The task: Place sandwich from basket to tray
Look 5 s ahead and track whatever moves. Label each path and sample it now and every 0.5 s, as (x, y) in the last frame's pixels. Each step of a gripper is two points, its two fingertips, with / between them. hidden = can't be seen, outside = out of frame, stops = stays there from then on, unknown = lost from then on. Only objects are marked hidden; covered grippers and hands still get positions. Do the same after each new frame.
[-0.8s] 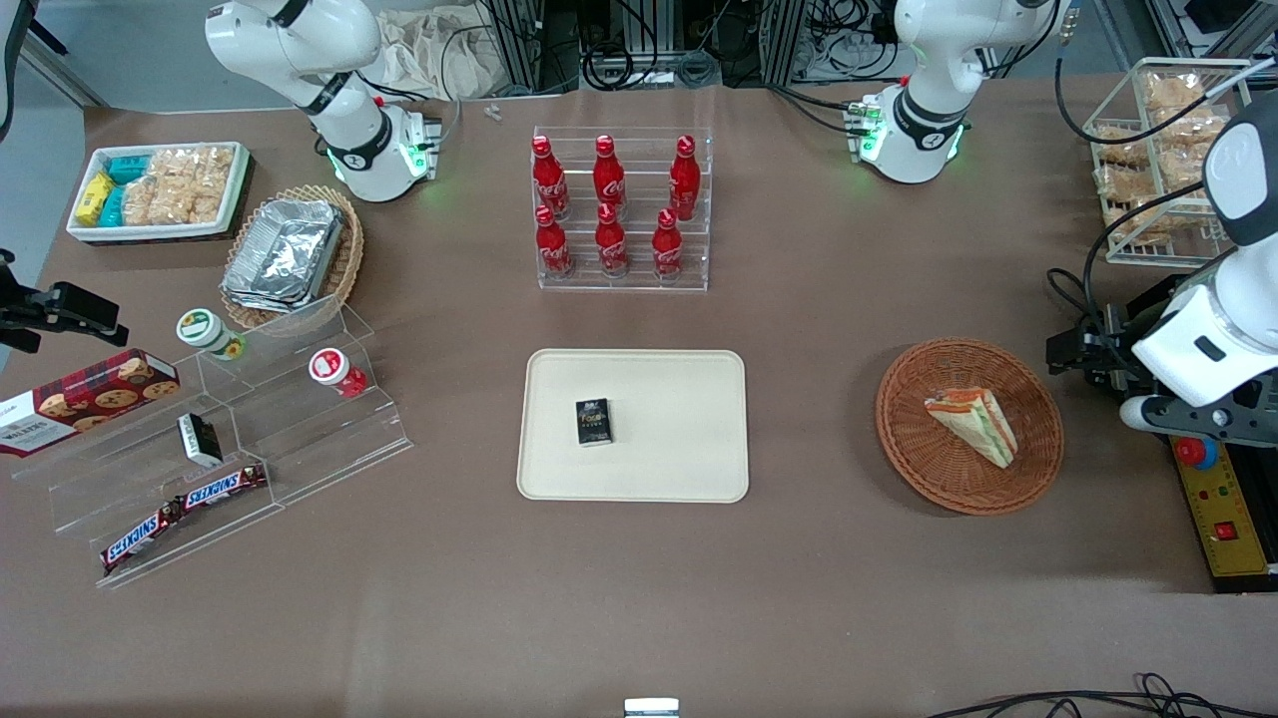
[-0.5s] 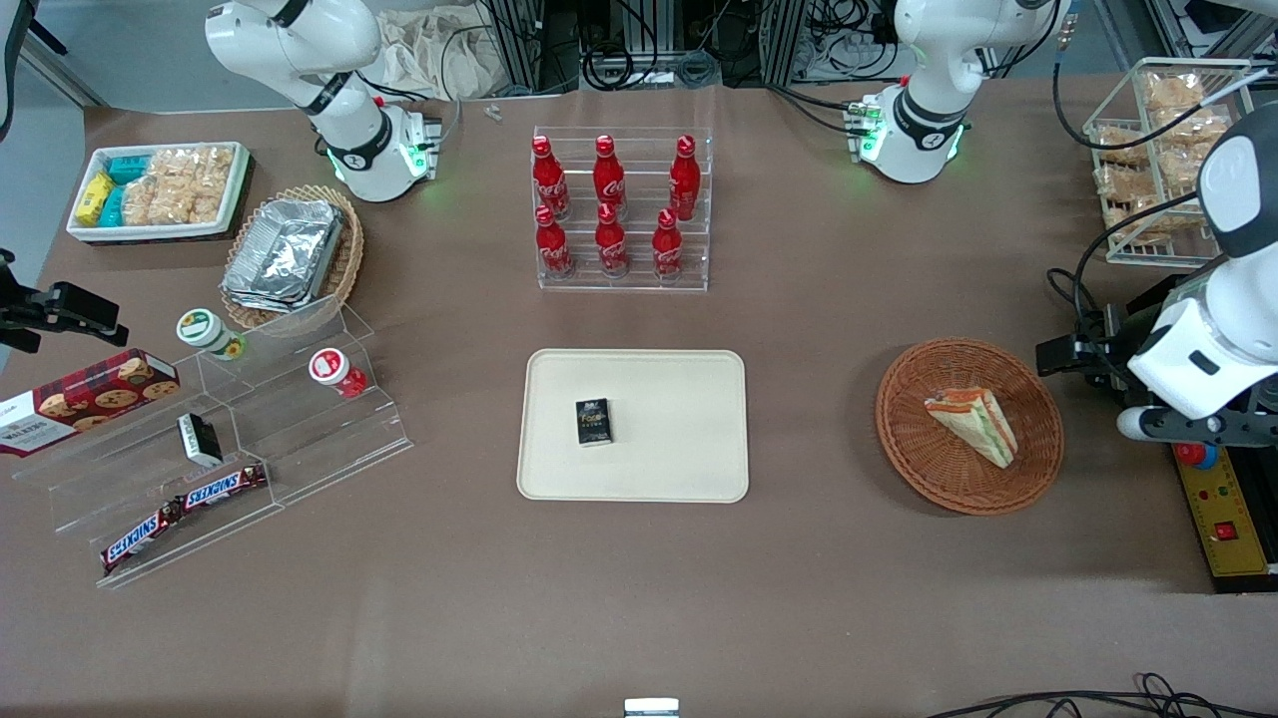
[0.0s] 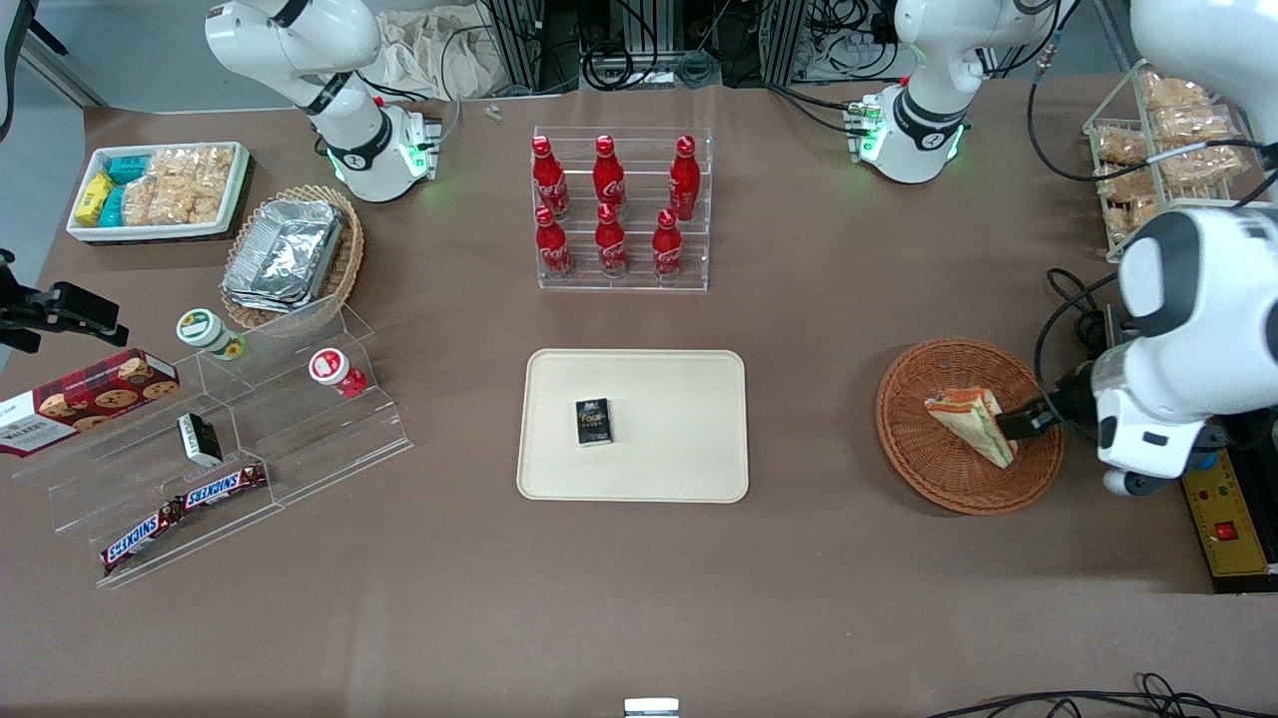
gripper: (1009, 434)/(1063, 401) (988, 440)/(1022, 398) (990, 439)/(1020, 395) (986, 439)/(1013, 395) (981, 442)/(1006, 398) (981, 434)/(992, 414) (990, 441)/(996, 431) (904, 465)/(913, 458) (752, 446)/(762, 443) (703, 423)/(712, 422) (689, 424)/(728, 421)

